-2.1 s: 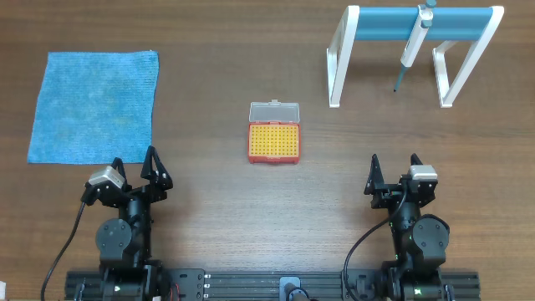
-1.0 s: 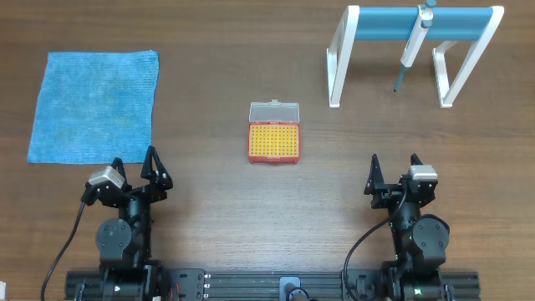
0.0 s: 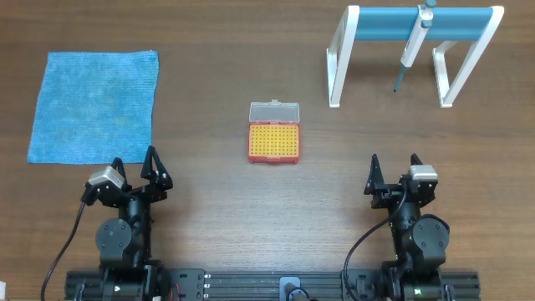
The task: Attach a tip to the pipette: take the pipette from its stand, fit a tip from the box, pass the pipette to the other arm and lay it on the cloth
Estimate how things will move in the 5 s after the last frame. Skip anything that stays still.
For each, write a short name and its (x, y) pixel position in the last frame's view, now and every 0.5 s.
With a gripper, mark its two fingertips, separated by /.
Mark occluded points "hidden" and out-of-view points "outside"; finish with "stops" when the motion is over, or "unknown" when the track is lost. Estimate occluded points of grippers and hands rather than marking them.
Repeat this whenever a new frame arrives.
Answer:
white and blue pipette: (415, 42) (415, 42) (415, 42) (415, 42) (415, 42) (415, 42) (415, 42) (416, 40) (417, 39) (397, 53) (308, 94)
robot's right gripper: (378, 157)/(413, 157) (378, 157)/(413, 157) (378, 157)/(413, 157) (398, 112)/(434, 118) (400, 51)/(432, 58) (395, 49)/(429, 53) (397, 49)/(430, 52) (410, 50)/(415, 50) (411, 42)/(416, 43) (393, 43)/(399, 42) (269, 102)/(273, 98)

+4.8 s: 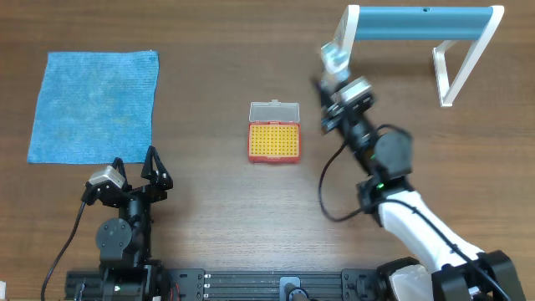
white and blue pipette: (336, 81) (267, 115) (268, 114) (269, 113) (270, 112) (270, 110) (271, 109) (270, 107) (268, 105) (270, 106) (272, 107)
robot's right gripper: (313, 77)/(318, 73) (255, 115)/(259, 111) (258, 113)/(262, 110) (259, 116)/(263, 112) (263, 114)/(266, 111) (262, 113)/(266, 110) (262, 113)/(265, 110) (262, 113)/(265, 110) (261, 111)/(265, 108) (263, 114)/(267, 111) (264, 115)/(267, 112)

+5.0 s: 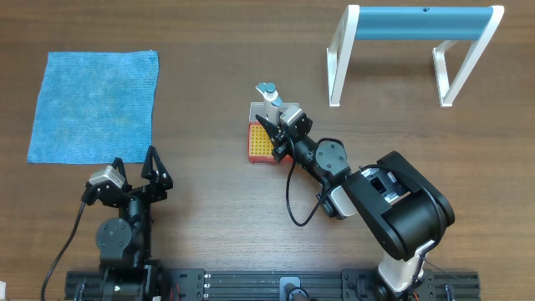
white and blue pipette: (272, 107) (272, 106) (273, 108) (273, 109) (273, 108) (272, 106) (269, 99) (265, 98) (261, 97) (259, 95) (258, 103)
yellow pipette tip: hidden hidden hidden hidden hidden hidden hidden (287, 171) (274, 175) (263, 180) (263, 187)
robot's left gripper: (121, 159)/(150, 148) (121, 159)/(150, 148) (121, 159)/(150, 148) (121, 159)/(150, 148) (121, 159)/(150, 148) (121, 159)/(150, 148) (121, 159)/(150, 148) (121, 159)/(150, 148) (121, 159)/(150, 148) (151, 153)/(159, 145) (168, 154)/(160, 145)
robot's right gripper: (264, 115)/(267, 112) (263, 115)/(267, 112) (263, 114)/(267, 111) (264, 114)/(268, 111) (263, 113)/(267, 110) (263, 111)/(267, 108) (264, 102)/(268, 99) (264, 114)/(268, 111) (253, 121)/(257, 119) (247, 114)/(251, 113) (244, 130)/(248, 129)

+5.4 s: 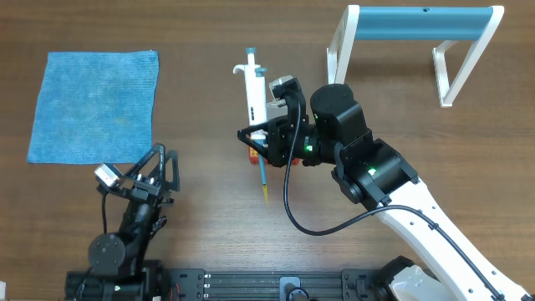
white and blue pipette: (257, 111) (251, 120) (249, 123) (257, 116) (263, 111) (254, 115) (203, 145) (152, 175) (120, 146) (92, 102) (90, 96)
yellow pipette tip: (266, 194) (266, 203) (266, 207) (270, 199) (274, 193) (268, 196) (235, 220) (202, 244) hidden hidden hidden
robot's left gripper: (173, 151)/(161, 146) (192, 109)/(187, 101) (247, 73)/(246, 71) (268, 88)/(267, 90) (268, 90)/(266, 93) (273, 91)/(273, 92) (249, 86)/(250, 84) (164, 178)/(168, 173) (54, 95)/(61, 91) (81, 89)/(88, 88) (90, 92)/(97, 91)
robot's right gripper: (244, 133)/(248, 132) (239, 142)/(242, 141) (237, 146)/(240, 145) (238, 145)/(241, 144) (252, 130)/(255, 129) (251, 131)/(254, 130) (269, 137)/(296, 134) (289, 92)/(309, 86) (290, 107)/(311, 111) (358, 94)/(389, 109) (352, 94)/(383, 110)

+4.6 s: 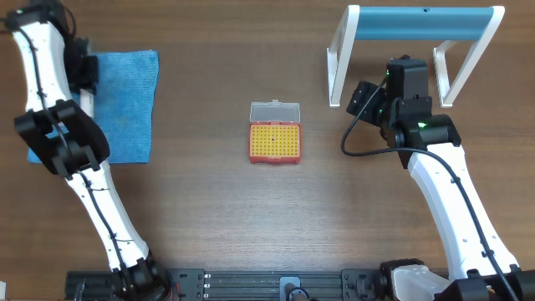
robot's left gripper: (87, 94)/(94, 93) (92, 91)/(98, 90) (93, 90)/(101, 89) (78, 93)/(112, 91) outside/(48, 25) (67, 166)/(115, 152) (108, 174)/(133, 149) (104, 167)/(129, 142) (104, 123)/(143, 118) (120, 149)/(157, 145) (125, 155)/(161, 151)
robot's right gripper: (360, 93)/(391, 109) (352, 94)/(383, 110) (352, 94)/(383, 110) (352, 91)/(382, 107) (410, 74)/(446, 97) (434, 122)/(478, 141) (436, 158)/(477, 176) (419, 196)/(459, 211) stops

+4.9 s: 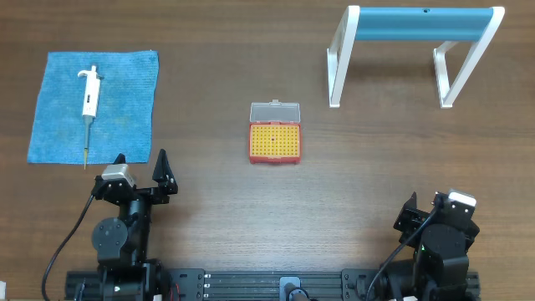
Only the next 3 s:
robot's right gripper: (419, 197)/(460, 212) (419, 197)/(460, 212) (408, 145)/(446, 157) (388, 155)/(424, 161) (384, 156)/(420, 160) stops

